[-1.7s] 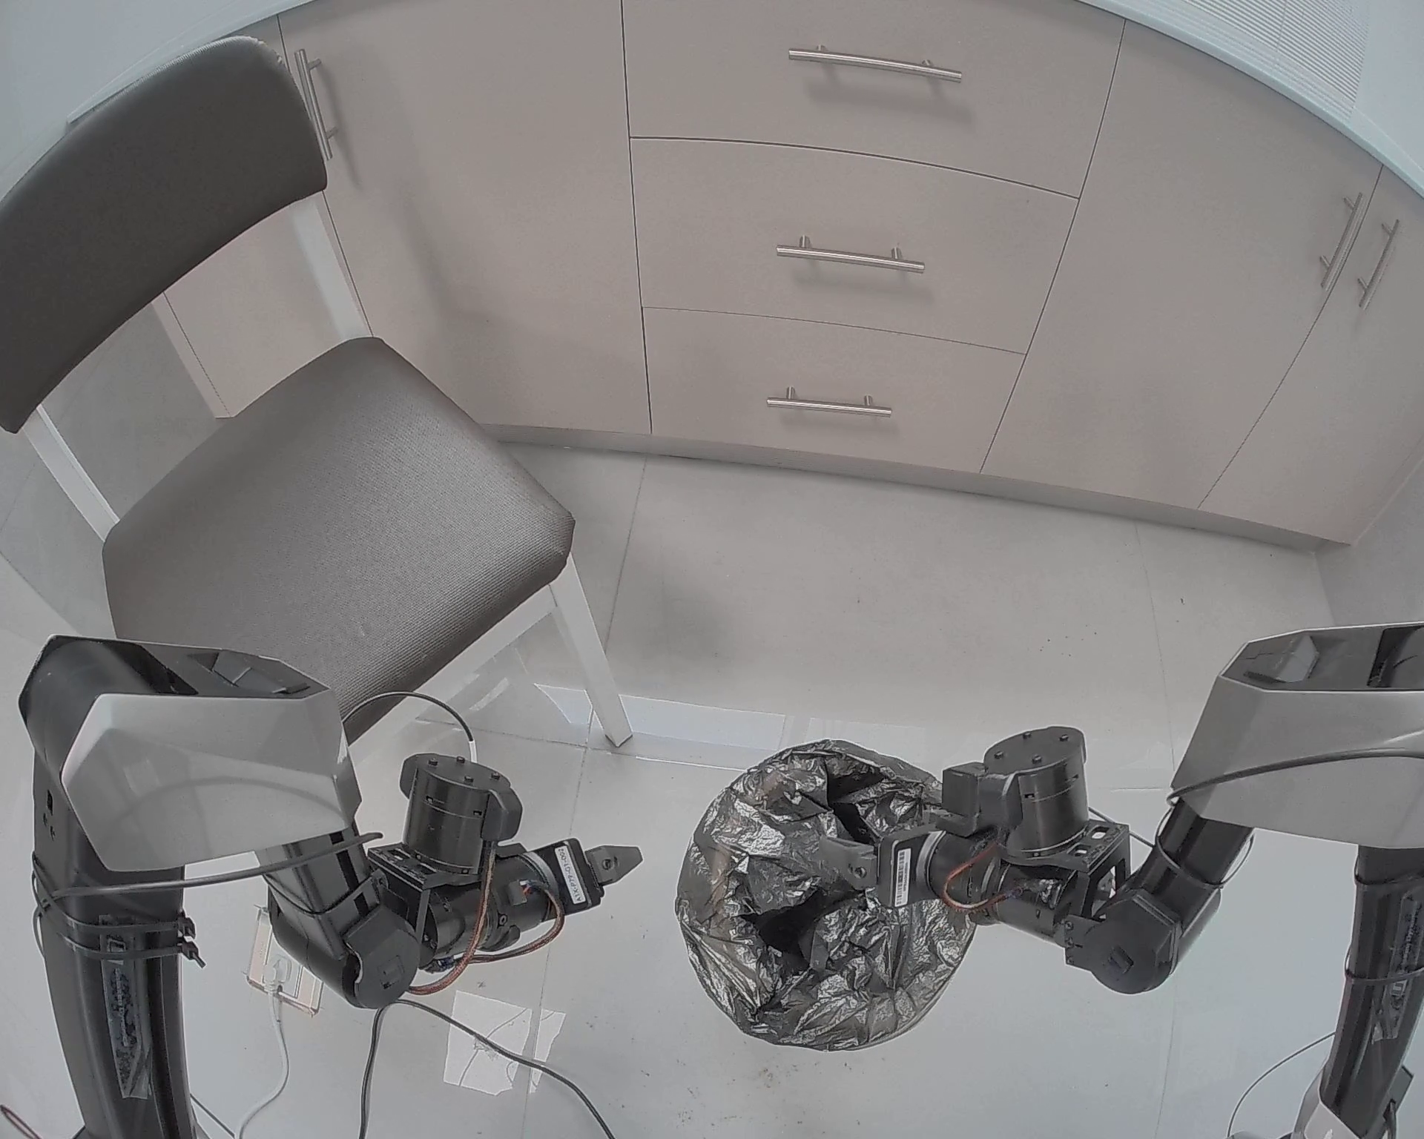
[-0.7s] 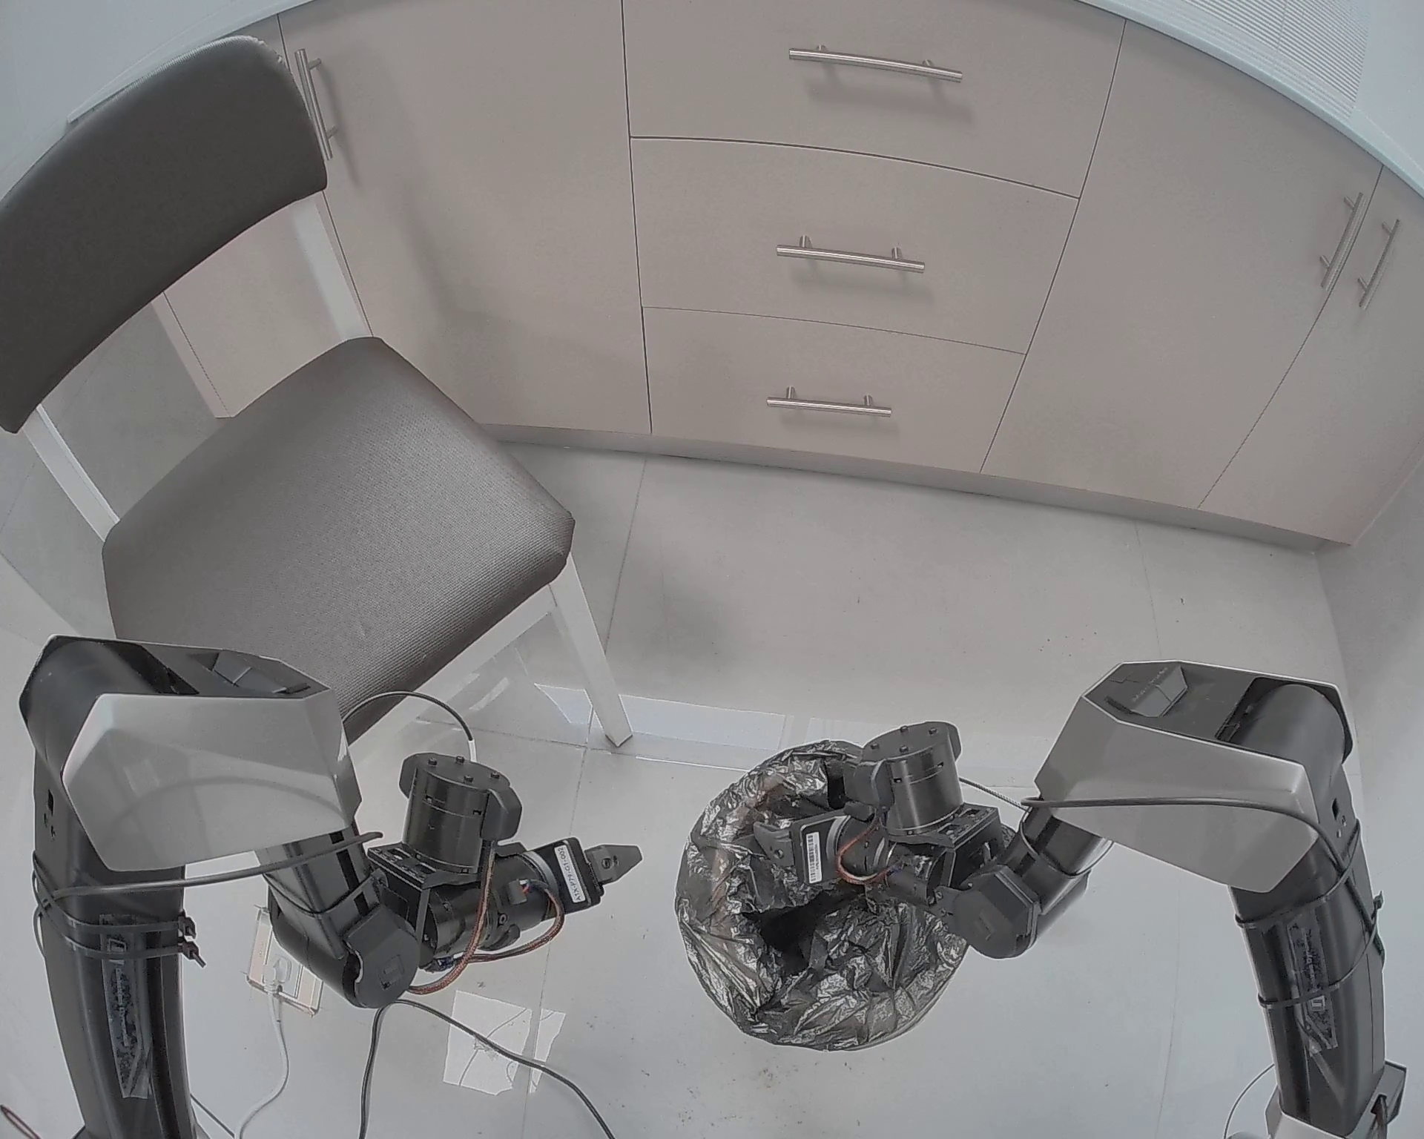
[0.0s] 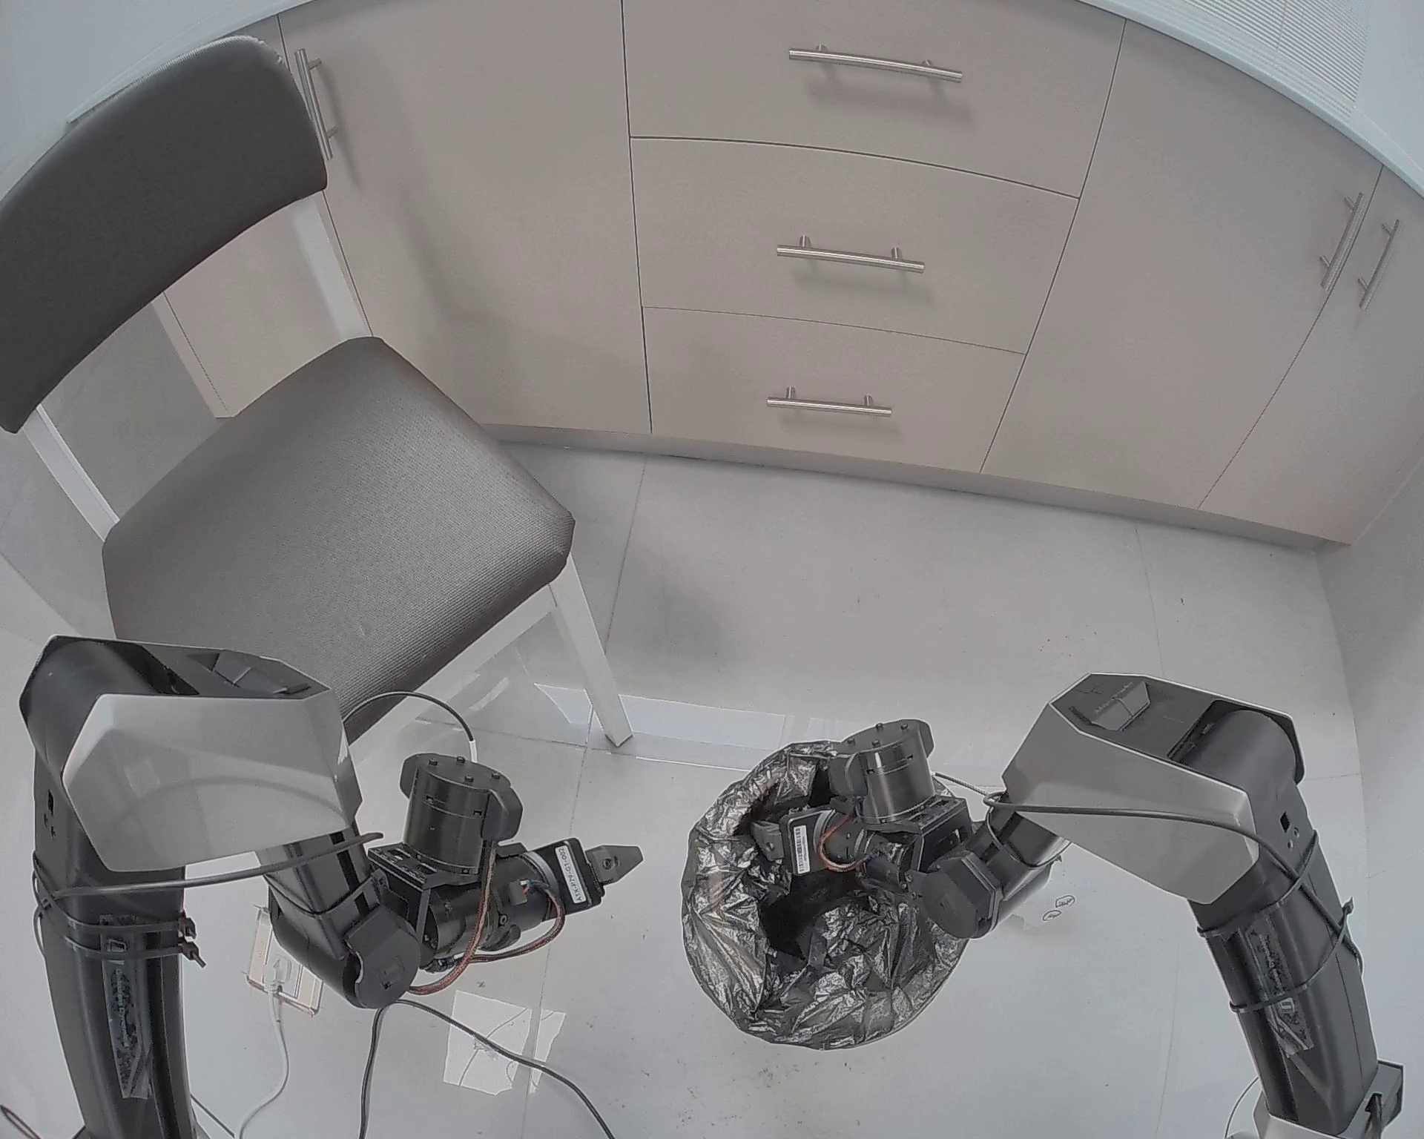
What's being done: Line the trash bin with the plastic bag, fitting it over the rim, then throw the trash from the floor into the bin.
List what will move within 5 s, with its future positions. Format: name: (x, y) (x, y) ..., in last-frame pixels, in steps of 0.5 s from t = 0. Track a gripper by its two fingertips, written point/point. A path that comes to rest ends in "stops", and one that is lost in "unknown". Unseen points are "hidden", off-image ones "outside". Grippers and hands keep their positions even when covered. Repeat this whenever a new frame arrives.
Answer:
robot's right gripper: (758, 820)/(848, 796) (762, 815)/(855, 791) (827, 868)/(926, 843) (832, 930)/(933, 896) (834, 933)/(933, 900) (833, 920)/(929, 892) (828, 898)/(922, 873) (818, 890)/(915, 861) (857, 876)/(876, 870) (876, 914)/(880, 912) (892, 934)/(896, 933)

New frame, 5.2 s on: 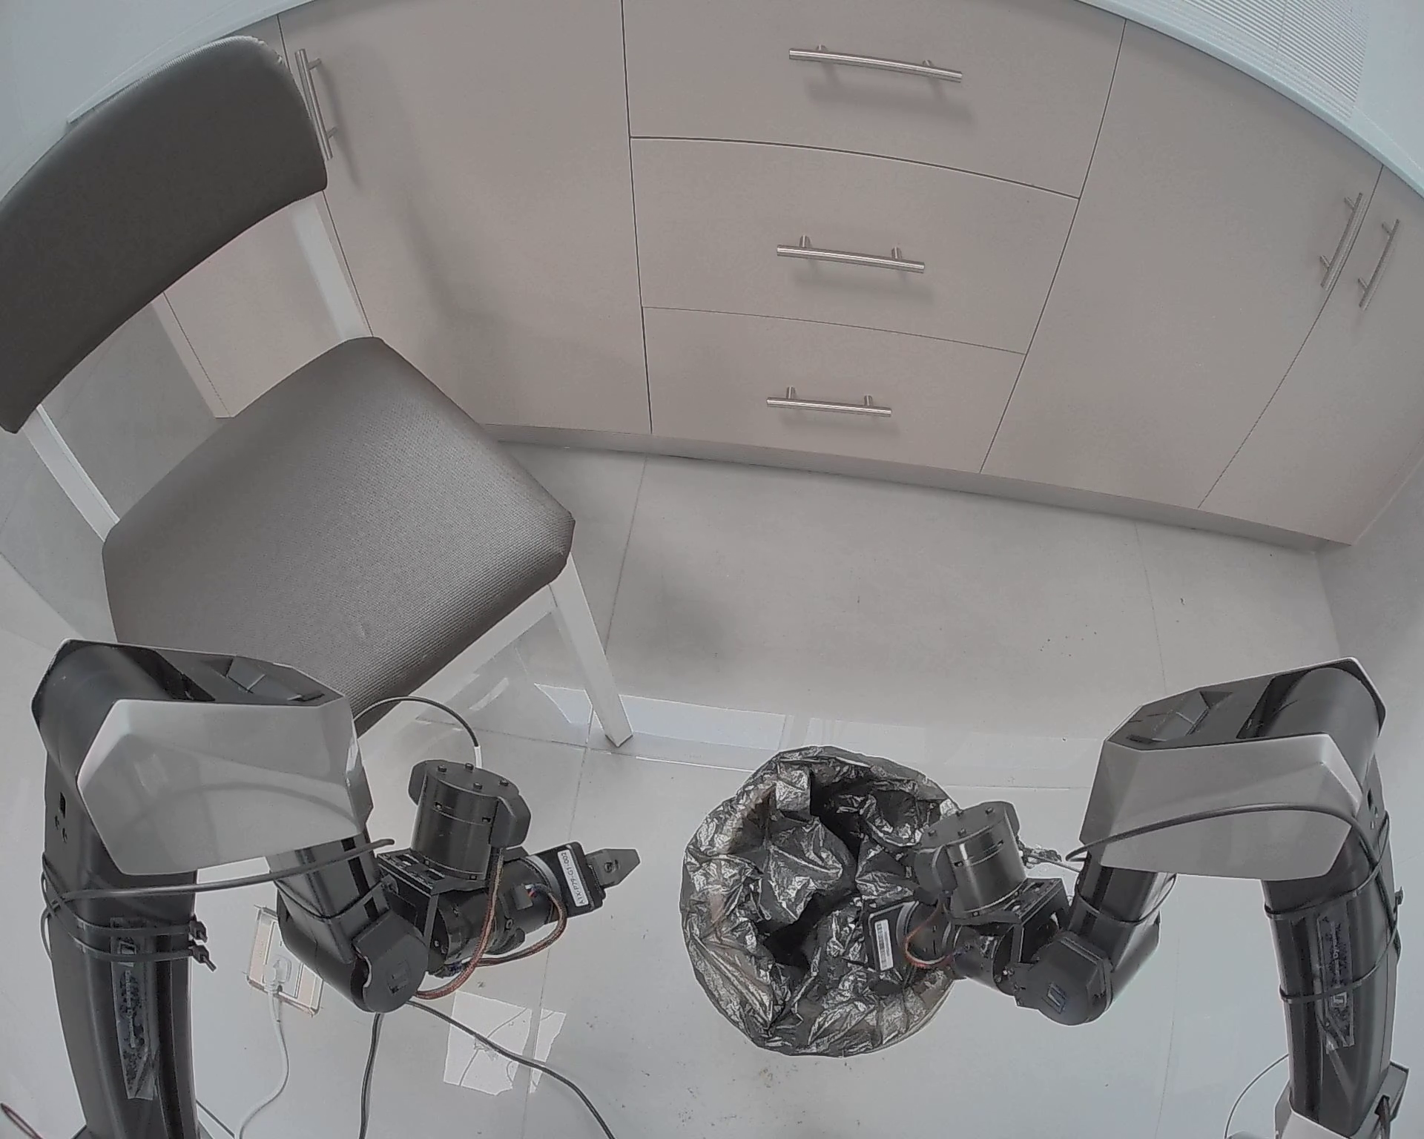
robot's right gripper: (882, 900)/(886, 899) (895, 822)/(899, 821) (901, 821)/(905, 820) (881, 816)/(885, 815) (827, 812)/(831, 811) (793, 823)/(797, 822) (786, 826)/(790, 824) (791, 866)/(795, 864) (805, 914)/(808, 913) (799, 937)/(803, 935) (829, 830)/(833, 829)

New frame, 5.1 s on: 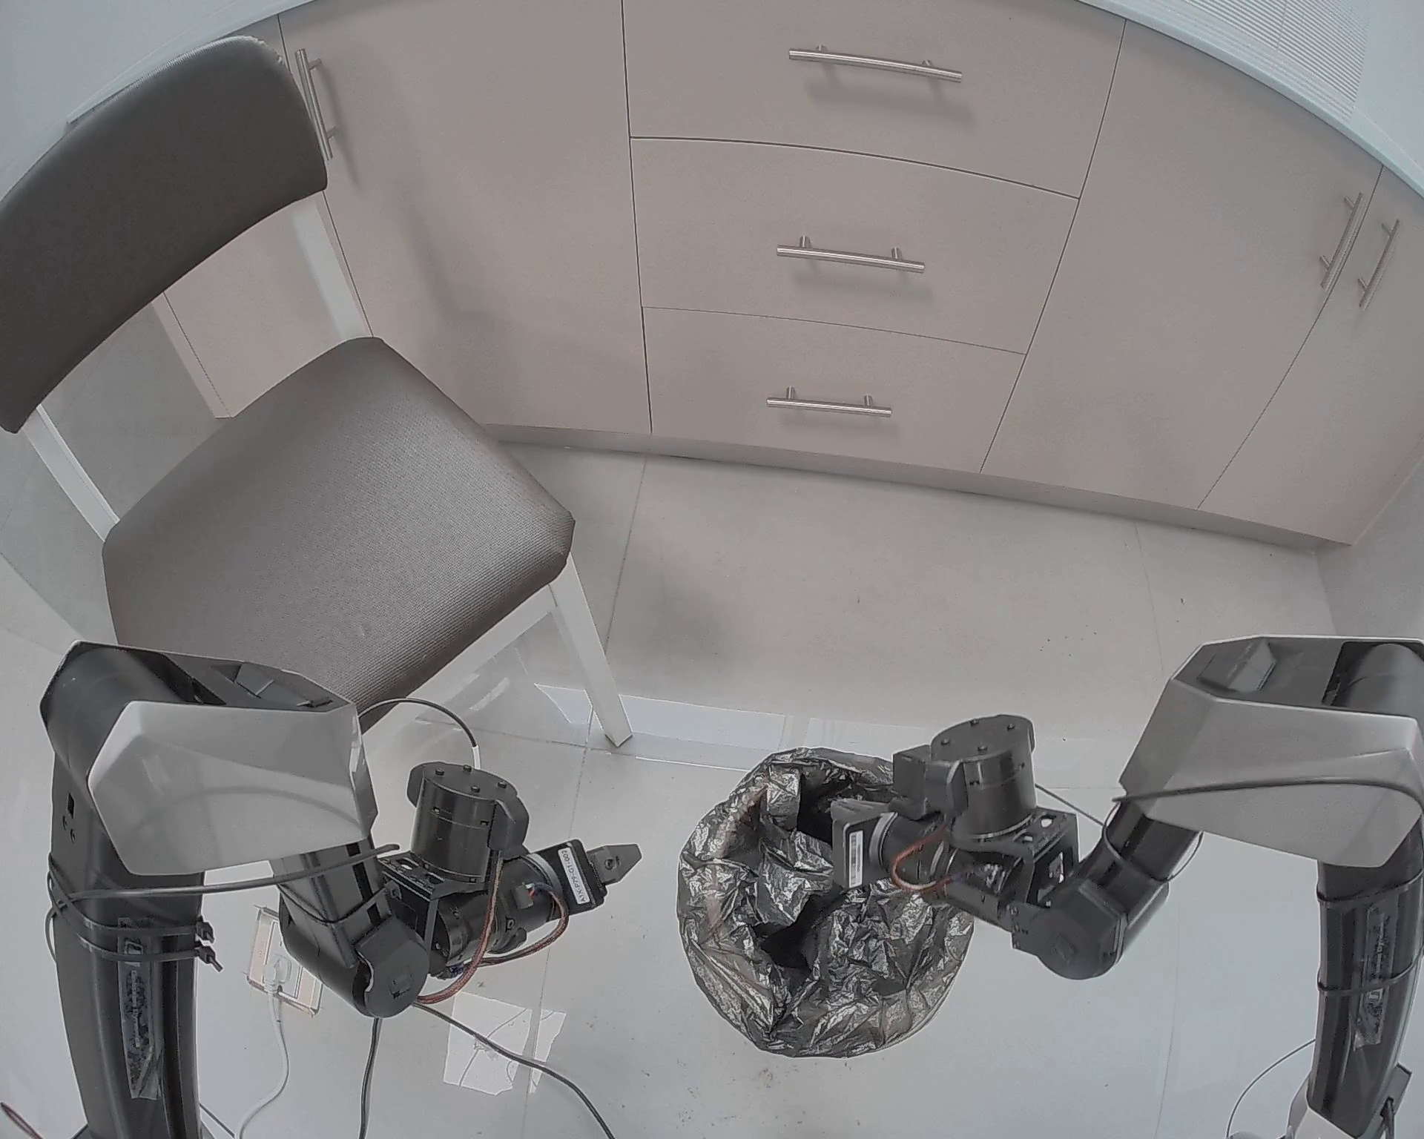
robot's left gripper: (544, 880)/(635, 852) (544, 880)/(635, 852) (544, 879)/(635, 851) (544, 880)/(634, 852) (544, 880)/(635, 852) (543, 879)/(634, 851) (536, 870)/(628, 846) (463, 767)/(567, 756) (241, 738)/(344, 736) (67, 883)/(148, 914) (44, 955)/(143, 997)
robot's right gripper: (835, 805)/(839, 803) (835, 729)/(839, 728) (830, 758)/(835, 757) (832, 765)/(836, 764) (841, 765)/(845, 764) (862, 760)/(867, 759) (931, 757)/(936, 756) (1017, 720)/(1022, 720) (1086, 682)/(1090, 682) (1132, 683)/(1136, 683) (1158, 696)/(1161, 696)

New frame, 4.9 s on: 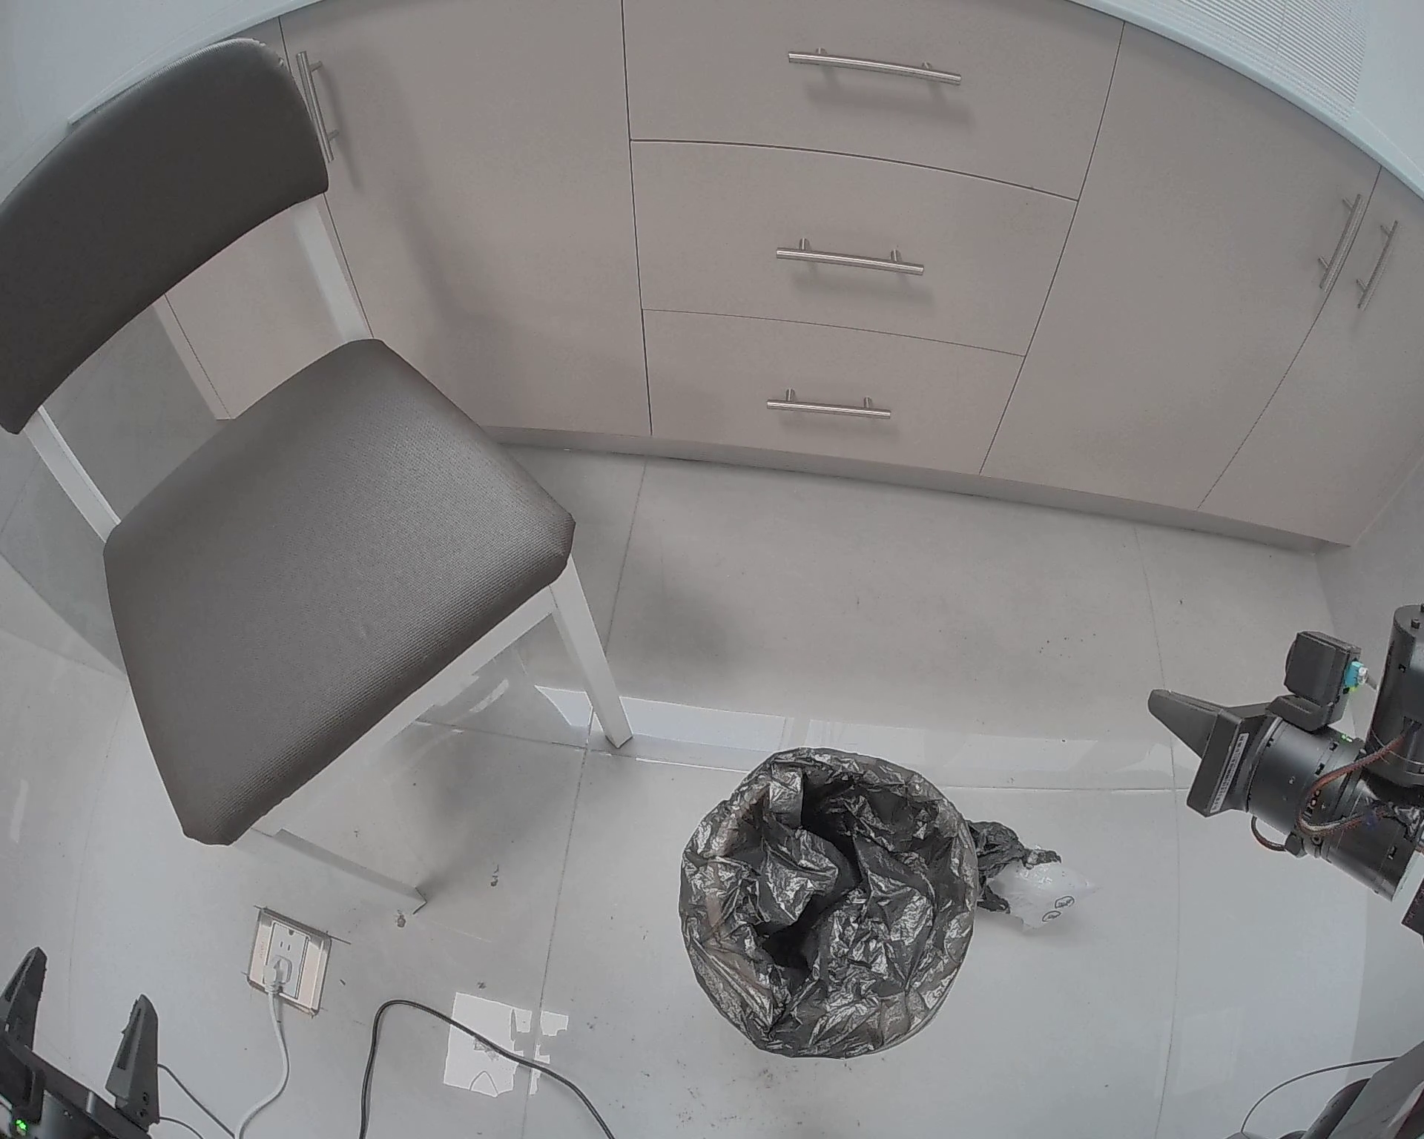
robot's right gripper: (1156, 692)/(1160, 692) (1158, 704)/(1161, 704) (1140, 722)/(1144, 722) (1094, 628)/(1097, 629) (1085, 629)/(1088, 630) (1084, 645)/(1087, 646) (1074, 663)/(1077, 663) (1059, 667)/(1063, 667) (1035, 669)/(1038, 670) (1003, 710)/(1006, 709) (971, 761)/(1022, 734)

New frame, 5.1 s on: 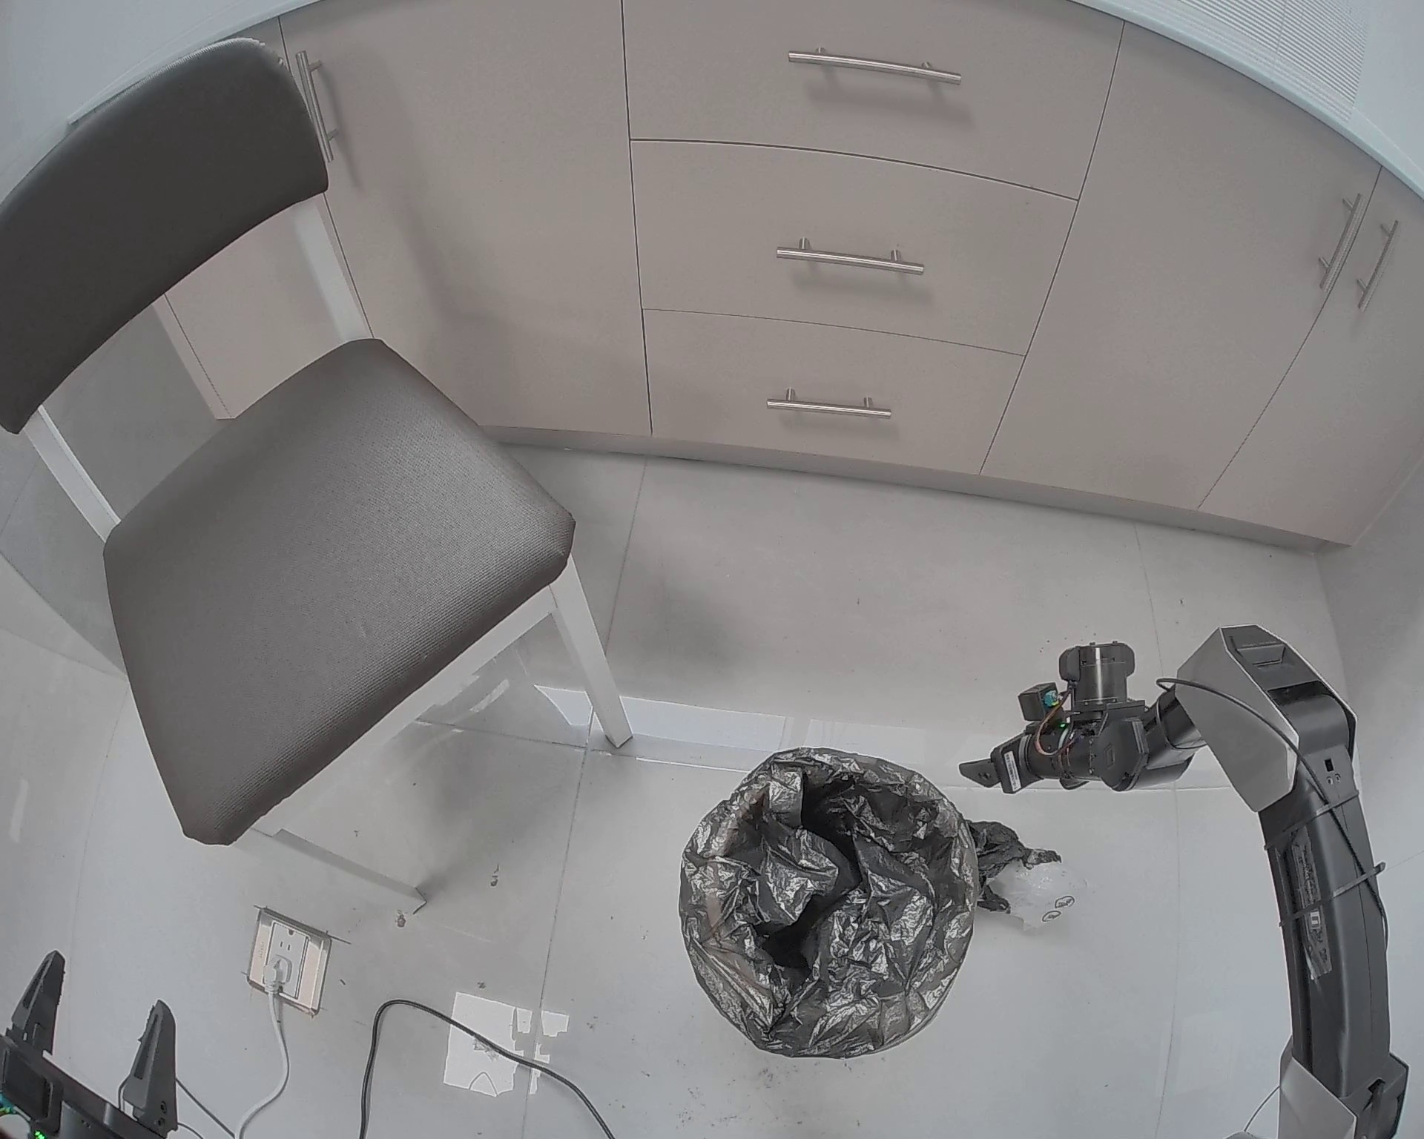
crumpled black plastic scrap: (1001, 865) (1001, 865) (1001, 865) (1001, 865) (1001, 865) (1001, 872) (1012, 903) (1024, 926) (1048, 924) (1095, 941) (1105, 930)
translucent white plastic trash: (1039, 892) (1039, 892) (1039, 892) (1039, 892) (1039, 892) (1041, 897) (1060, 888) (1076, 880) (1079, 876) hidden hidden
robot's right gripper: (966, 764)/(1026, 732) (959, 772)/(1021, 738) (970, 770)/(1033, 735) (964, 760)/(1024, 727) (936, 796)/(995, 761) (942, 885)/(998, 850) (951, 950)/(1008, 914) (959, 957)/(1016, 921) (981, 933)/(1049, 907) (1028, 975)/(1097, 950) (1044, 951)/(1111, 924)

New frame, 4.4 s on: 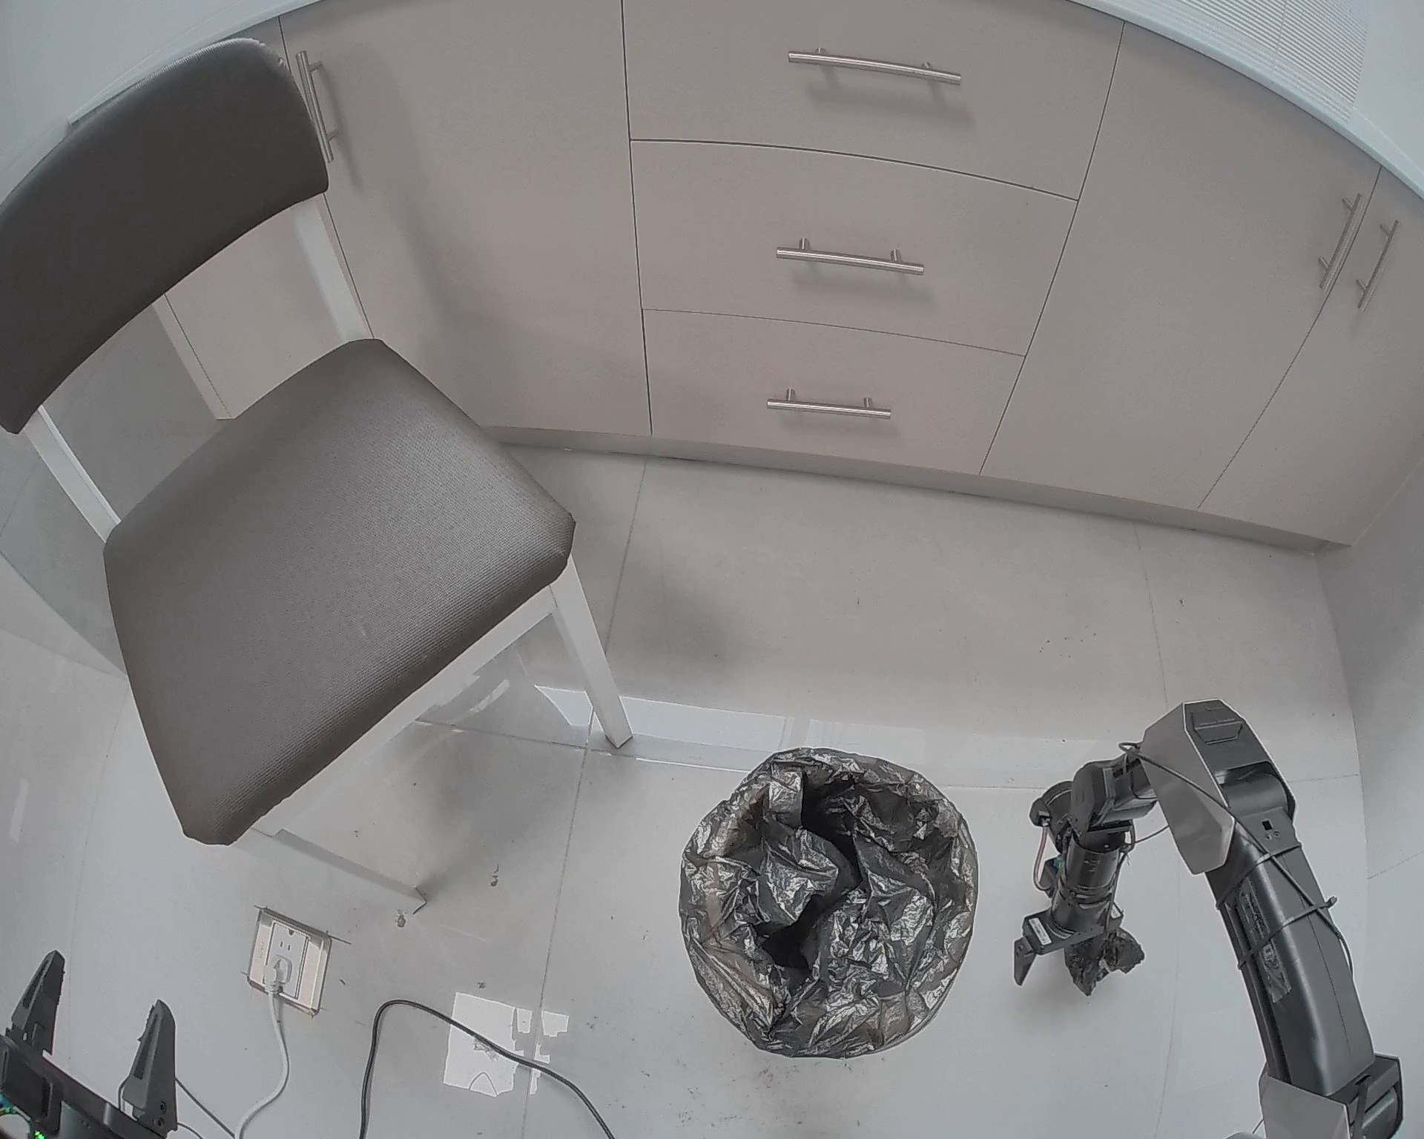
crumpled black plastic scrap: (1092, 943) (1103, 932) (1113, 921) (1119, 914) (1119, 914) (1123, 911) (1135, 882) (1150, 848) (1176, 779) (1173, 756) (1072, 784)
translucent white plastic trash: hidden hidden hidden hidden hidden hidden hidden hidden (1139, 685) (1123, 673) (1009, 686)
robot's right gripper: (1025, 978)/(1094, 952) (1035, 953)/(1103, 928) (1060, 953)/(1130, 928) (1080, 907)/(1149, 879) (1073, 903)/(1138, 878) (1076, 897)/(1136, 872) (1104, 887)/(1110, 885) (1122, 836)/(1128, 834) (1148, 757)/(1154, 754) (1147, 739)/(1154, 735) (1023, 753)/(1031, 749)

